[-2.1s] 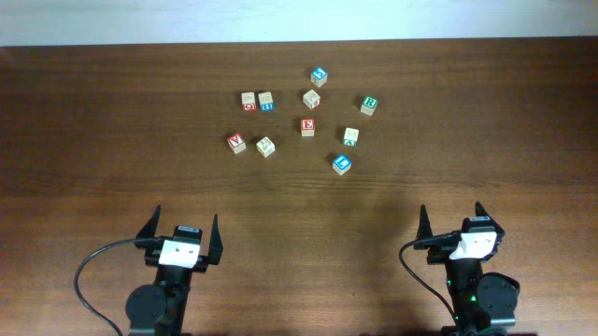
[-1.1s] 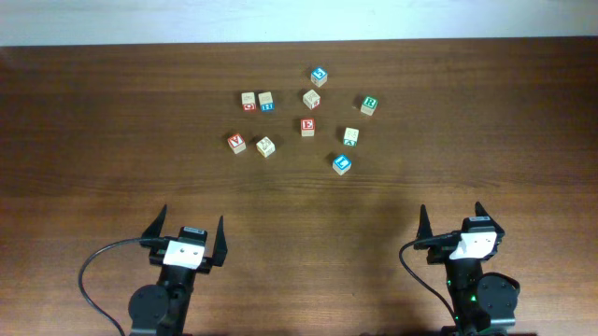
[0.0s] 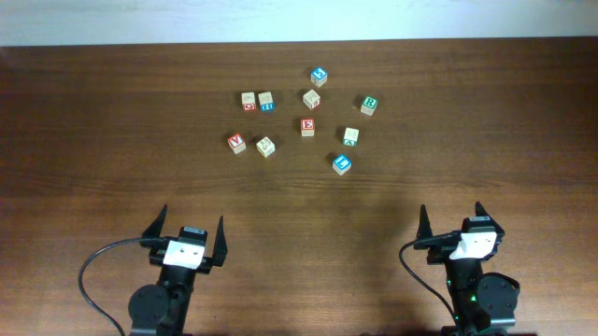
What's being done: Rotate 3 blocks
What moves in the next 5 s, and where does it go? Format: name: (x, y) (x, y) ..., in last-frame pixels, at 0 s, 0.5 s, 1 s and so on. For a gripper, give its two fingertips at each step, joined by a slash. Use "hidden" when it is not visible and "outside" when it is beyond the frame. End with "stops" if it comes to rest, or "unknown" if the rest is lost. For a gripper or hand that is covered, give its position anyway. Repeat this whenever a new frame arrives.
robot's left gripper: (168, 207)/(218, 216) (168, 207)/(218, 216) (167, 206)/(218, 216) (152, 189)/(209, 202) (159, 148)/(213, 166) (218, 158)/(256, 172) (202, 123)/(243, 124) (218, 131)/(254, 127) stops
robot's right gripper: (424, 207)/(474, 204) (425, 206)/(475, 202) (425, 205)/(476, 201) (430, 200)/(484, 191) (420, 173)/(471, 162) (397, 166)/(439, 158) (379, 146)/(415, 146) (336, 144)/(370, 131) (333, 153)/(358, 140) (332, 158)/(354, 147) (335, 163)/(348, 156)

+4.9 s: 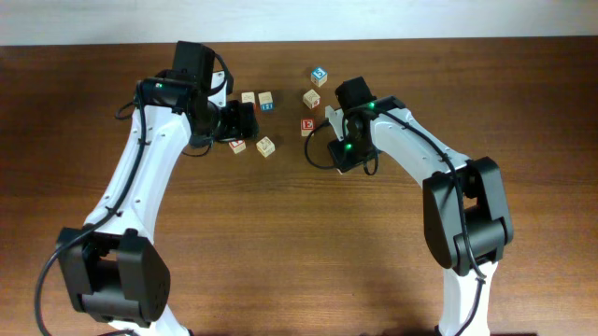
blue L block: (342, 164) (347, 174) (344, 206) (342, 218) stops
red E block: (307, 127) (307, 127) (307, 127) (307, 127) (307, 127) (307, 127) (314, 140) (308, 197) (312, 212) stops
robot's left gripper: (220, 135)/(257, 128) (219, 135)/(257, 128) (219, 135)/(258, 127) (218, 135)/(258, 127) (186, 134)/(228, 123) (173, 141)/(215, 128) (173, 141)/(215, 128) (173, 141)/(215, 128) (173, 141)/(215, 127) (171, 138)/(213, 125) (124, 147)/(165, 126)
robot's right gripper: (335, 163)/(349, 156) (343, 173)/(353, 171) (337, 209)/(350, 208) (329, 212)/(353, 210) (302, 124)/(335, 122) (293, 121)/(314, 118) (307, 135)/(315, 134) (298, 199)/(306, 198) (307, 223)/(326, 219) (278, 154)/(304, 149) (258, 151)/(280, 137)

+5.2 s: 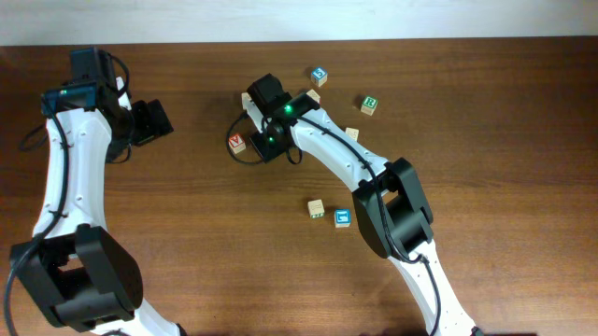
blue L block: (342, 218) (342, 218) (342, 218) (342, 218) (342, 218) (342, 218) (342, 218) (342, 218) (342, 218) (331, 218) (324, 218)
red E block: (316, 209) (316, 209) (316, 209) (316, 209) (316, 209) (316, 210) (316, 215) (318, 222) (318, 222) (314, 222) (310, 222)
cream picture block: hidden (279, 171) (295, 214) stops
robot's left gripper: (125, 147)/(167, 127) (126, 150)/(167, 130) (129, 151)/(171, 131) (145, 148)/(179, 132) (202, 147)/(236, 140) (205, 134)/(239, 127) (217, 149)/(243, 144) (243, 168)/(247, 168) (273, 197)/(273, 197) (285, 209)/(285, 209) (287, 215)/(287, 215)
robot's right gripper: (257, 152)/(271, 143) (281, 174)/(289, 172) (286, 216)/(299, 212) (287, 155)/(306, 152) (342, 175)/(358, 174) (312, 187)/(318, 187) (318, 208)/(325, 208) (354, 202)/(362, 202) (352, 215)/(360, 215) (341, 218)/(348, 219) (333, 220)/(340, 221)

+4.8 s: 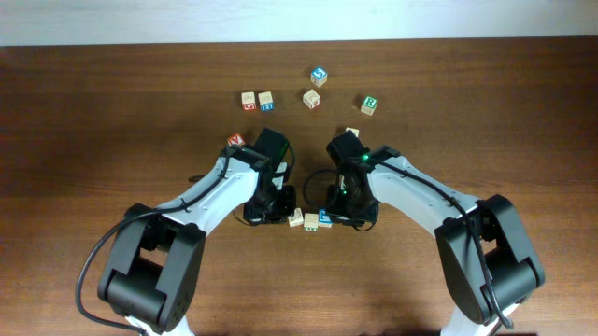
robot's left gripper: (285, 218)/(285, 218) (289, 211)/(289, 211) (255, 195)/(276, 192) (214, 179)/(234, 171) (218, 179)/(238, 172) (218, 179)/(238, 172) (219, 179)/(238, 172) (239, 182)/(252, 179) (236, 175)/(249, 172) stops
robot's right gripper: (334, 220)/(341, 221) (332, 219)/(339, 220) (324, 205)/(336, 205) (307, 239)/(307, 239) (309, 237)/(309, 237) (307, 234)/(308, 234) (307, 228)/(307, 228) (311, 198)/(312, 198) (308, 195)/(308, 195) (307, 204)/(307, 204) (307, 204)/(308, 204)

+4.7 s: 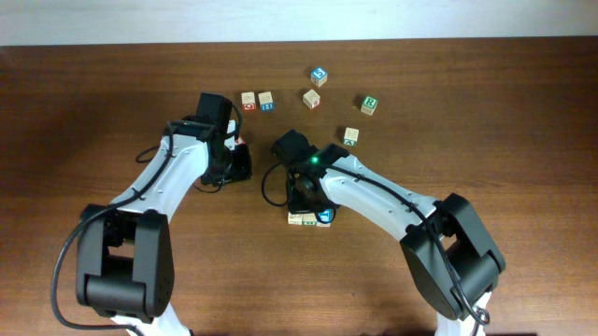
robot's left gripper: (235, 175)/(248, 171) (236, 174)/(247, 172) (246, 183)/(254, 182) (253, 187)/(258, 187) (257, 187)/(260, 187) (271, 196)/(271, 196) (276, 202)/(276, 202) (280, 211)/(280, 211) (288, 213)/(288, 213) (288, 214)/(288, 214) (286, 207)/(286, 207)
robot's right gripper: (307, 204)/(308, 204) (307, 202)/(311, 201) (342, 146)/(353, 145) (383, 171)/(383, 171) (370, 194)/(370, 194) (351, 205)/(352, 205) (340, 213)/(340, 213) (335, 216)/(335, 216) (333, 217)/(333, 217) stops

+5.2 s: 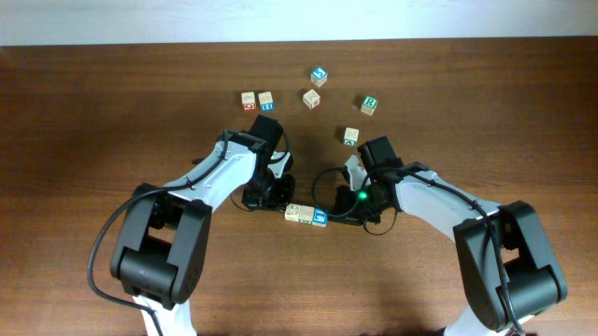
blue L block: (320, 217) (321, 218) (320, 216) (316, 212) (315, 213) (312, 214) (306, 212) (299, 205) hidden hidden hidden
red E block: (306, 215) (307, 215) (306, 213) (302, 210) (301, 212) (297, 213) (292, 212) (291, 209) (292, 209) (287, 209) (284, 204)
cream picture block: (292, 213) (293, 213) (292, 212) (289, 210) (287, 210) (284, 211) (278, 210) stops
robot's left gripper: (286, 207)/(286, 207) (286, 207)/(286, 207) (287, 208)/(287, 208) (281, 206)/(281, 206) (282, 206)/(282, 206) (278, 206)/(278, 206) (274, 205)/(274, 205) (269, 204)/(269, 204) (275, 208)/(275, 208) (259, 202)/(259, 202) (244, 187)/(244, 187)
robot's right gripper: (329, 217)/(329, 217) (334, 220)/(334, 220) (330, 219)/(330, 219) (323, 213)/(323, 213) (323, 214)/(323, 214) (319, 218)/(319, 218) (314, 213)/(314, 213) (304, 206)/(304, 206) (292, 203)/(292, 203) (289, 205)/(289, 205) (286, 207)/(286, 207)

